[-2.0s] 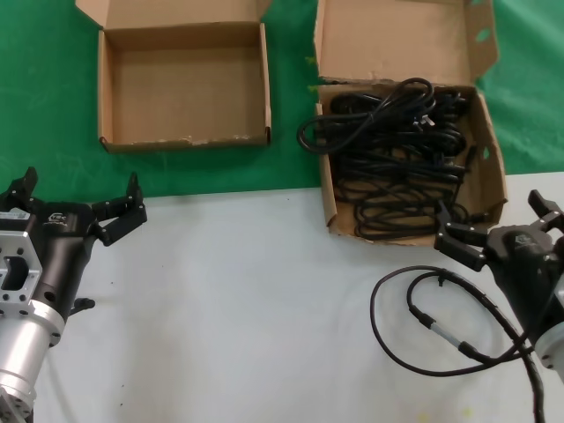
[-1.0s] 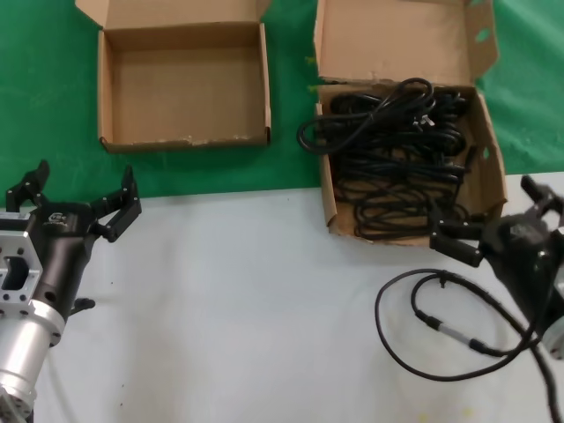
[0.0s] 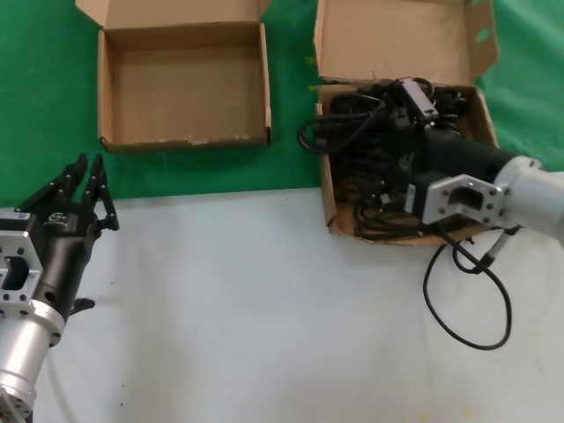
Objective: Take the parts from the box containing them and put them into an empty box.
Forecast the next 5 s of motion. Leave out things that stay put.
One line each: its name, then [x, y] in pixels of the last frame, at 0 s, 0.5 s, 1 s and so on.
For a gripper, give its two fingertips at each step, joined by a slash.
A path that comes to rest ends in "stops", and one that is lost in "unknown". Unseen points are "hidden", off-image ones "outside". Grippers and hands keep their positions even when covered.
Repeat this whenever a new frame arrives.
bundled black power cord: [368, 117] [368, 117] [368, 117] [366, 113] [369, 89] [326, 51] [228, 19] [185, 63] [161, 131] stops
robot's right gripper: [357, 181]/[365, 94] [343, 167]/[346, 93] [344, 158]/[344, 113] [345, 136]/[345, 121] [354, 108]/[355, 99] [304, 32]/[304, 22] [200, 21]/[199, 11] [184, 62]/[183, 50] [223, 33]/outside [288, 3]/outside [317, 37]/outside

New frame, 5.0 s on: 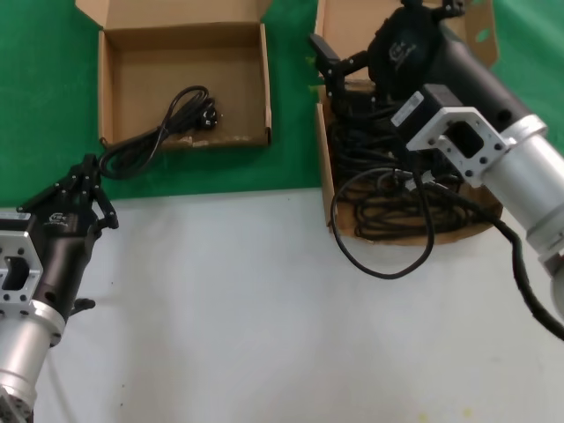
bundled black power cord: [161, 131] [166, 130] [172, 130] stops
robot's left gripper: [87, 156]/[94, 156] [79, 158]/[98, 159] [64, 161]/[106, 163] [40, 169]/[121, 172] [28, 175]/[125, 178] stops
robot's right gripper: [317, 37]/outside [337, 70]/outside [362, 104]/[453, 30] [387, 136]/[481, 84] [413, 169]/[506, 137] [437, 199]/[528, 184] stops

